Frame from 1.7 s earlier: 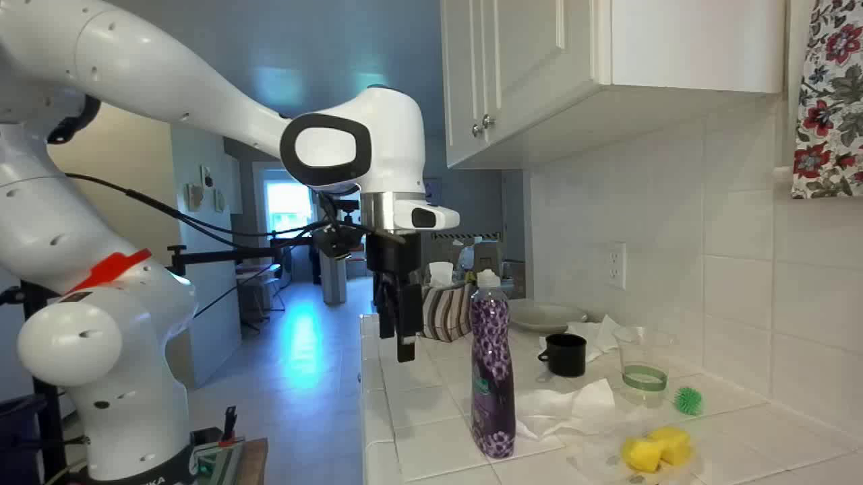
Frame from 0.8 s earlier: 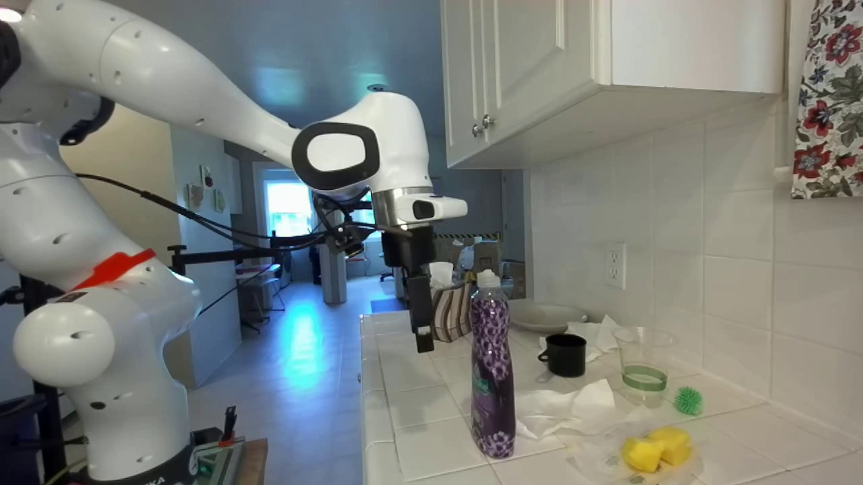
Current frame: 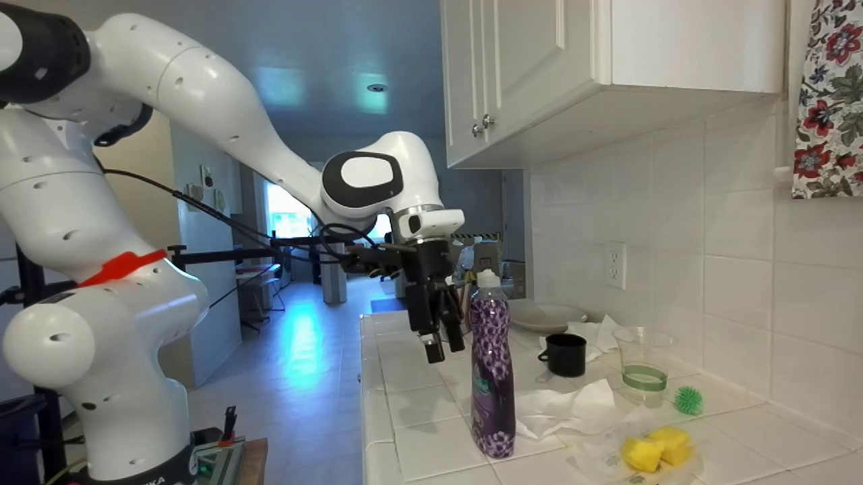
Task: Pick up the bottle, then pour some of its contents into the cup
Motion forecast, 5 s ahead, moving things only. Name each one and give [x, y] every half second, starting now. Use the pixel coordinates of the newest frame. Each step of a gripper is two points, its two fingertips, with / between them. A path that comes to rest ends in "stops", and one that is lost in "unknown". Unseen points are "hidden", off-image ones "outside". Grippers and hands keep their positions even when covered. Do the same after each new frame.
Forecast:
purple dish soap bottle: [492, 372] [496, 374] [498, 376] [503, 376] [508, 377] [509, 377] [514, 379] [516, 373] [502, 358] [483, 346] [470, 335]
gripper: [440, 360]/[459, 350] [458, 361]/[479, 355] [469, 368]/[489, 363] [488, 361]/[506, 358] [490, 368]/[511, 366] [494, 374]/[517, 372] [506, 381]/[516, 379] [512, 377]/[518, 375] [500, 360]/[503, 356] [470, 352]/[472, 348] [452, 337]/[452, 334]

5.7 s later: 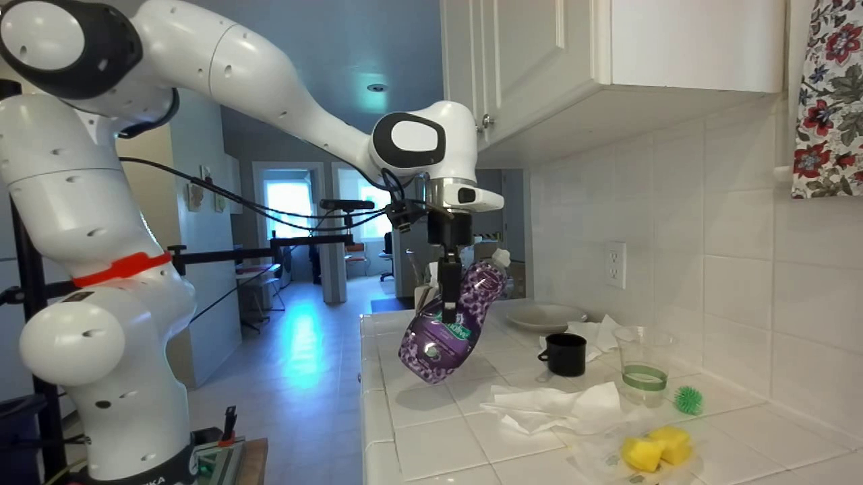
purple dish soap bottle: [452, 322] [452, 320] [452, 318] [467, 323] [495, 318] [516, 318] [522, 318] [527, 332] [538, 343] [555, 342] [567, 344]
gripper: [450, 324]/[449, 322] [446, 326]/[444, 323] [448, 317]/[443, 315] [469, 319]/[461, 320] [504, 307]/[493, 312] [525, 303]/[512, 311] [534, 300]/[521, 309] [535, 319]/[521, 328] [551, 331]/[535, 340] [570, 329]/[553, 338] [580, 329]/[563, 338]

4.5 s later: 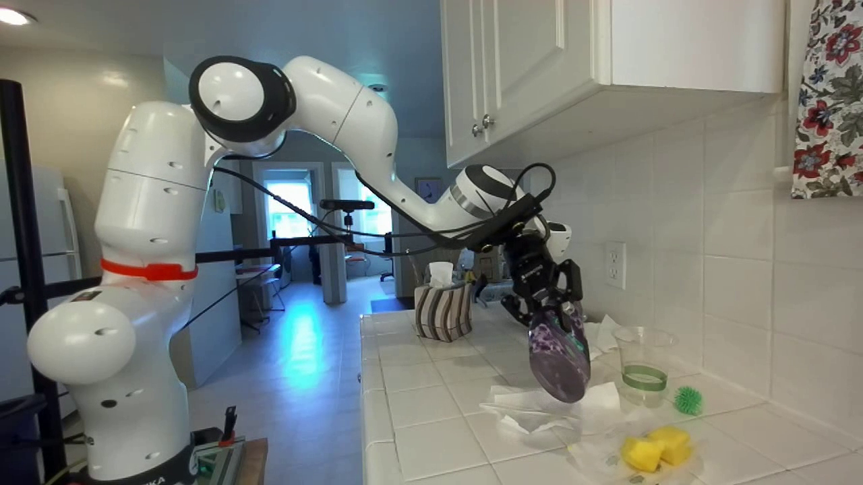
purple dish soap bottle: [554, 342] [566, 344] [569, 343] [572, 342] [580, 334] [587, 327] [591, 321] [593, 315] stops
gripper: [569, 329]/[552, 338] [580, 329]/[563, 338] [580, 330]/[563, 338] [581, 329]/[564, 337] [591, 325]/[575, 334] [595, 319]/[579, 328] [596, 308]/[582, 318] [598, 305]/[584, 316] stops

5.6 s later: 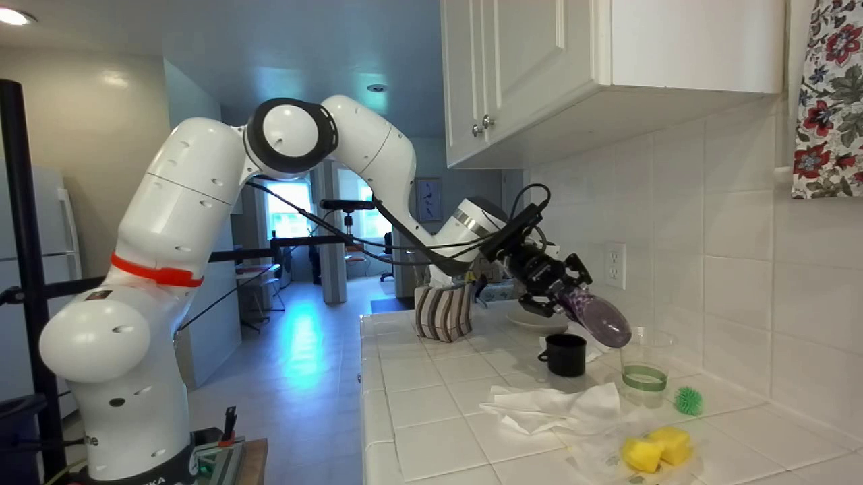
purple dish soap bottle: [589, 311] [584, 324] [577, 331] [564, 329] [547, 322] [527, 320] [515, 315] [503, 306] [489, 306] [481, 313] [477, 320]
gripper: [592, 301]/[579, 313] [589, 311]/[576, 322] [587, 317]/[574, 328] [573, 317]/[560, 326] [556, 312]/[545, 320] [534, 312]/[523, 318] [521, 313]/[511, 319] [509, 306]/[499, 311] [495, 309]/[484, 312] [488, 310]/[477, 311] [484, 316]/[471, 317]

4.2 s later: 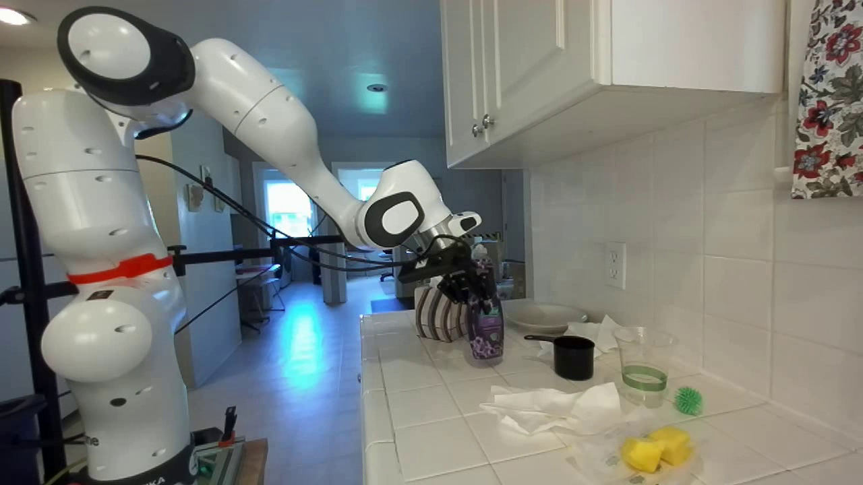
gripper: [489, 312]/[479, 313] [486, 312]/[475, 314] [487, 314]/[465, 316] [493, 304]/[457, 308] [493, 309]/[455, 310] [488, 324]/[453, 321] [469, 310]/[436, 308] [456, 296]/[426, 295] [449, 292]/[422, 291] [450, 286]/[425, 289] [447, 278]/[424, 284]

